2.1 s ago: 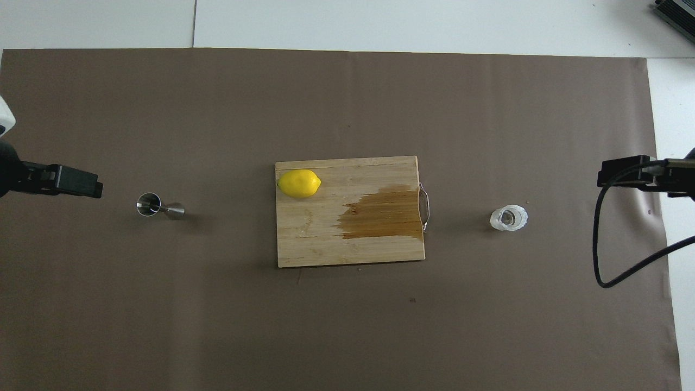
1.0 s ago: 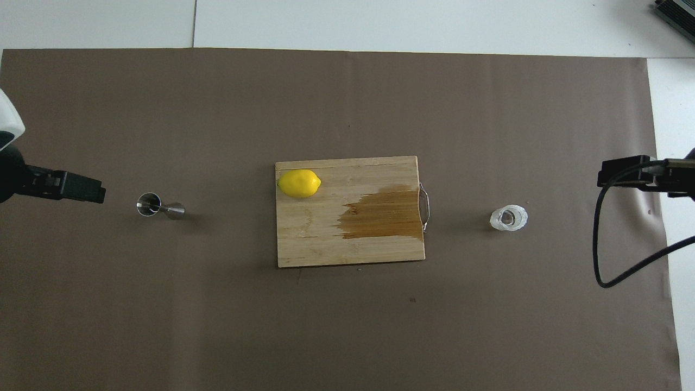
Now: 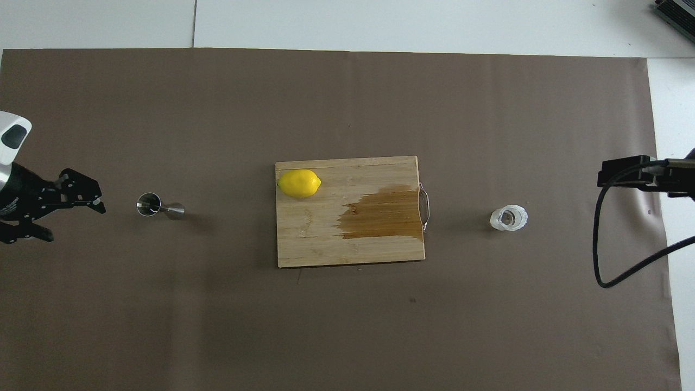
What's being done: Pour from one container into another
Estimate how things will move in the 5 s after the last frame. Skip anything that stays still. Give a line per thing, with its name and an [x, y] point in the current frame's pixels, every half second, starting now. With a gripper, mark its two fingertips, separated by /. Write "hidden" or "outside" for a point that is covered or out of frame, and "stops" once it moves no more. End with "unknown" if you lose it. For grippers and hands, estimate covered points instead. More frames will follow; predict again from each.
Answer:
robot's left gripper: [101, 207]/[53, 235] [112, 193]/[102, 240] [117, 199]/[134, 237] [129, 196]/[151, 231] [132, 195]/[156, 227] [134, 194]/[158, 226] [139, 191]/[163, 223] [143, 193]/[163, 219] [148, 197]/[160, 213] stops

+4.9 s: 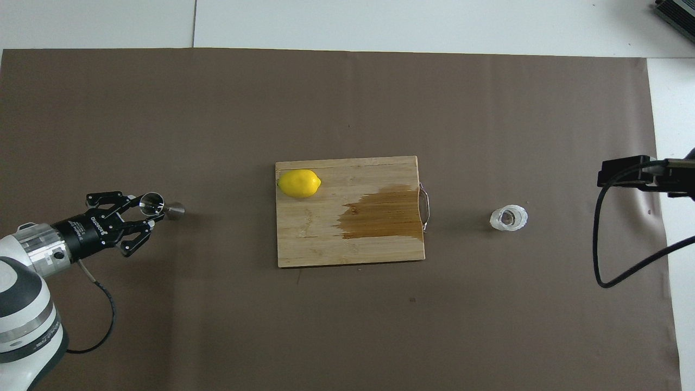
steel jigger: [162, 206] [162, 203] [165, 193] [199, 179] [302, 172] [368, 197] [382, 198] [396, 204] [400, 209] stops
robot's left gripper: [148, 197]/[160, 212] [145, 192]/[158, 208] [147, 179]/[159, 195] [200, 156]/[212, 173] [296, 166]/[314, 181] [373, 188]/[392, 203] [386, 201]/[403, 214] [392, 198]/[408, 212] [391, 197]/[410, 213] [379, 179]/[416, 208] [371, 150]/[404, 188]
robot's right gripper: [670, 188]/[604, 179] [670, 188]/[604, 179] [670, 188]/[604, 179] [670, 188]/[604, 179] [670, 188]/[604, 179] [670, 188]/[604, 179] [670, 188]/[604, 179] [670, 188]/[604, 179] [670, 188]/[604, 179] [670, 188]/[604, 179] [646, 189]/[584, 187]

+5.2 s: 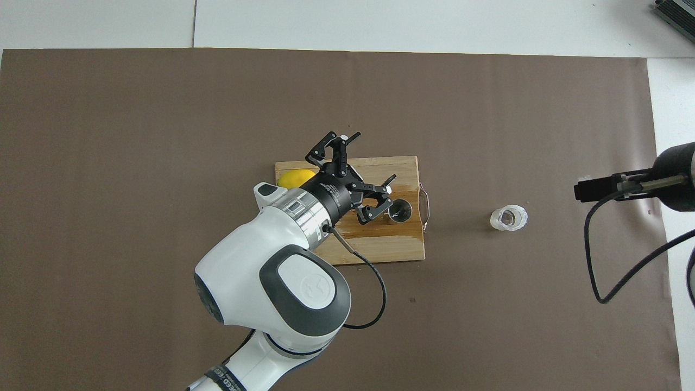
small clear glass: [508, 218] [508, 218] [508, 218] [508, 218] [508, 218] [508, 218] [508, 218] [496, 206] [470, 191] [448, 188] hidden
robot's left gripper: [356, 133]/[389, 171] [304, 82]/[344, 126] [263, 50]/[290, 105] [258, 86]/[248, 136] [219, 128]/[180, 154] [158, 164]/[108, 167] [118, 171]/[64, 168] [109, 184]/[54, 182] [94, 182]/[36, 181] [93, 190]/[34, 187] [88, 198]/[28, 196]
robot's right gripper: [636, 184]/[579, 193] [602, 182]/[571, 220] [570, 188]/[564, 232] [540, 188]/[541, 228] [520, 196]/[521, 235] [515, 197]/[515, 235] [510, 200]/[510, 231] [502, 197]/[502, 218] [465, 181]/[464, 202] [448, 178]/[446, 200] [440, 177]/[439, 200]

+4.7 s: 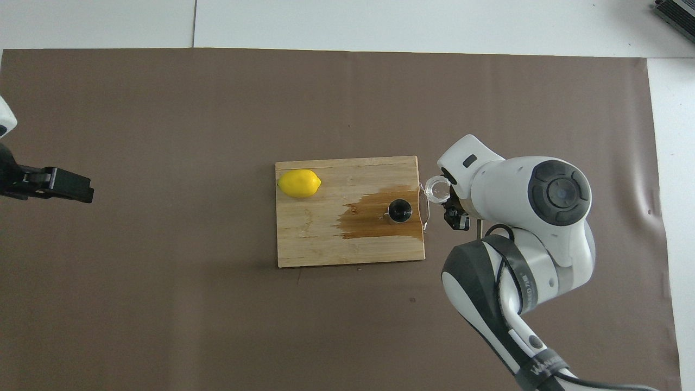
small clear glass: [439, 189] hidden hidden [430, 184] [431, 184] [431, 187] [426, 191] [424, 194] [424, 195] [430, 195] hidden
robot's right gripper: [445, 178]/[443, 200] [433, 176]/[432, 199] [424, 175]/[427, 198] [426, 174]/[433, 197] [426, 175]/[435, 197] [422, 178]/[433, 199] [420, 180]/[432, 199] [416, 185]/[428, 204] [416, 185]/[428, 204] [424, 185]/[432, 206] [448, 181]/[451, 204]

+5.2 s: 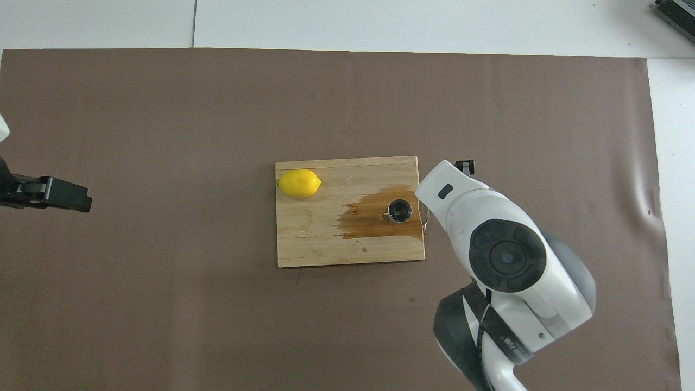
small clear glass: hidden [493, 193] [522, 202] [531, 213] [526, 217] stops
robot's left gripper: [84, 203]/[23, 201] [84, 203]/[23, 201] [84, 203]/[23, 201] [84, 203]/[23, 201] [84, 203]/[23, 201] [84, 203]/[23, 201] [84, 203]/[23, 201] [85, 202]/[23, 200] [84, 187]/[22, 184] stops
robot's right gripper: [459, 179]/[460, 203] [496, 179]/[497, 203] [524, 194]/[525, 216] [526, 202]/[529, 223] [524, 206]/[526, 226] [524, 197]/[528, 228] [516, 169]/[525, 210] [533, 140]/[542, 188] [557, 123]/[548, 178] [585, 109]/[549, 160] [587, 135]/[540, 168]

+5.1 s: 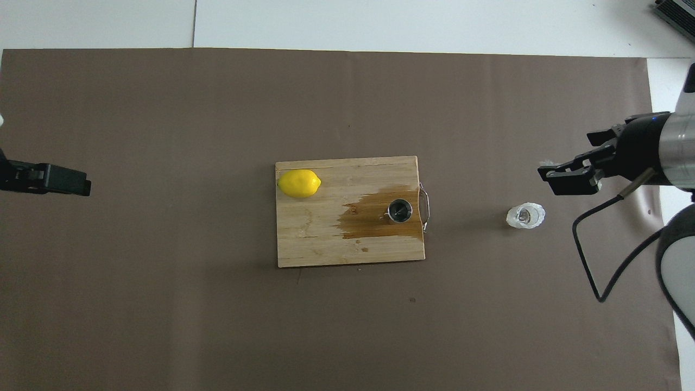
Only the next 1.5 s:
robot's right gripper: [590, 139]/[544, 172] [620, 146]/[562, 167] [596, 166]/[537, 170] [608, 178]/[547, 181]

